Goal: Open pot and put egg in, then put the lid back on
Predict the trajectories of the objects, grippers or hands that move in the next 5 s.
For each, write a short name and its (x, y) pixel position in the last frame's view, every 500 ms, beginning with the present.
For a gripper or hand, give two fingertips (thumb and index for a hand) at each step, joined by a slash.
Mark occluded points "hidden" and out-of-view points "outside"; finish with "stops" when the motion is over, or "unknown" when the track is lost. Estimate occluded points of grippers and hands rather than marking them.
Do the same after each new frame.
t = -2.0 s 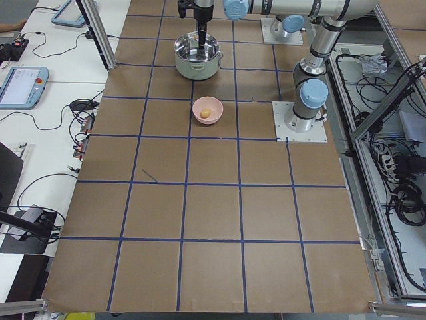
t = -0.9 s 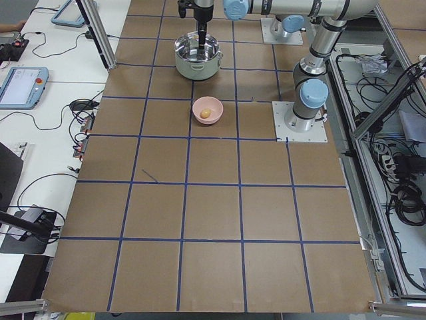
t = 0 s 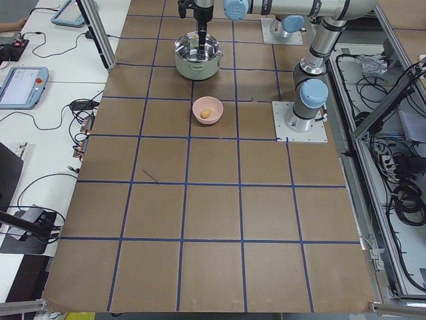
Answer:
human hand: (22, 27)/(28, 21) (19, 31)/(24, 28) (16, 36)/(21, 35) (15, 38)/(20, 37) (15, 38)/(19, 37) (15, 38)/(19, 37) (15, 38)/(19, 37) (15, 38)/(20, 37) (15, 38)/(20, 37) (14, 39)/(18, 39) outside
robot's left gripper: (201, 50)/(202, 36) (202, 52)/(202, 38) (204, 74)/(204, 60) (207, 92)/(207, 77) (209, 98)/(209, 84) (211, 105)/(210, 91) (211, 109)/(211, 94) (209, 114)/(209, 100) (208, 117)/(207, 103) stops

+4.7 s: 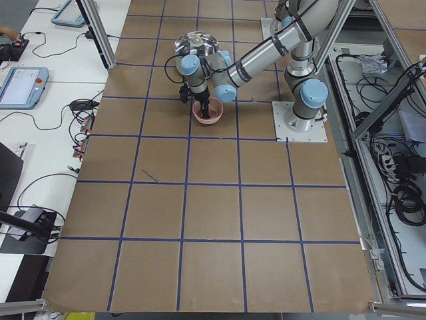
glass pot lid: (197, 46) (197, 46) (197, 46) (197, 46) (197, 46) (197, 46) (197, 46) (197, 46) (197, 46) (197, 44) (196, 33)
robot's right gripper: outside outside outside outside outside (194, 18)/(195, 10) (192, 36)/(194, 27) (195, 42)/(196, 32) (196, 44)/(197, 35) (196, 44)/(196, 38) (195, 34)/(195, 28)

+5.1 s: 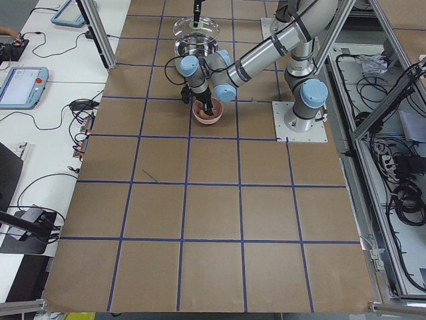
glass pot lid: (196, 30) (201, 9) (205, 0) stops
robot's right gripper: (195, 29)/(196, 24) (199, 3)/outside outside stops

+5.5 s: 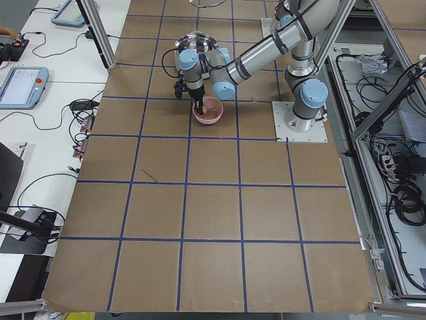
brown egg: (202, 110) (203, 90) (203, 74) (200, 67) (197, 60) (195, 54) (197, 57) (196, 59) (194, 60) hidden hidden
glass pot lid: (207, 0) (207, 0) (207, 0) (207, 0) (207, 0) (207, 0) (207, 0) (207, 0) (207, 1) (204, 12) (200, 24)
robot's left gripper: (202, 114)/(202, 107) (206, 101)/(206, 93) (203, 72)/(203, 65) (199, 56)/(198, 50) (197, 54)/(196, 48) (199, 58)/(198, 53) (199, 58)/(198, 52) (201, 45)/(200, 34) (210, 38)/(211, 26) (208, 45)/(208, 33) (207, 49)/(207, 36)
robot's right gripper: outside outside outside outside outside outside outside outside outside (203, 6)/(204, 1) (199, 19)/(199, 13)

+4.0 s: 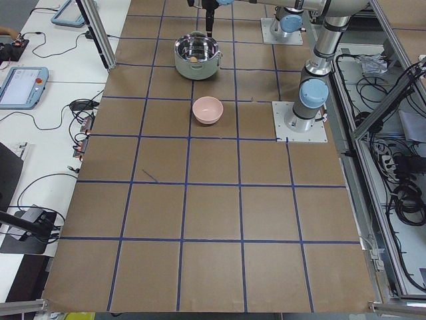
glass pot lid: (207, 0) (204, 12) (201, 23) (197, 35) (199, 42) (200, 45) stops
robot's left gripper: (210, 38)/(211, 26) (208, 45)/(209, 33) stops
robot's right gripper: outside (204, 6)/(204, 1) (199, 18)/(200, 13) (196, 32)/(197, 26) (199, 40)/(200, 35) (200, 42)/(201, 37) (199, 43)/(200, 38) (197, 43)/(198, 38) (193, 36)/(194, 26) (194, 6)/outside outside

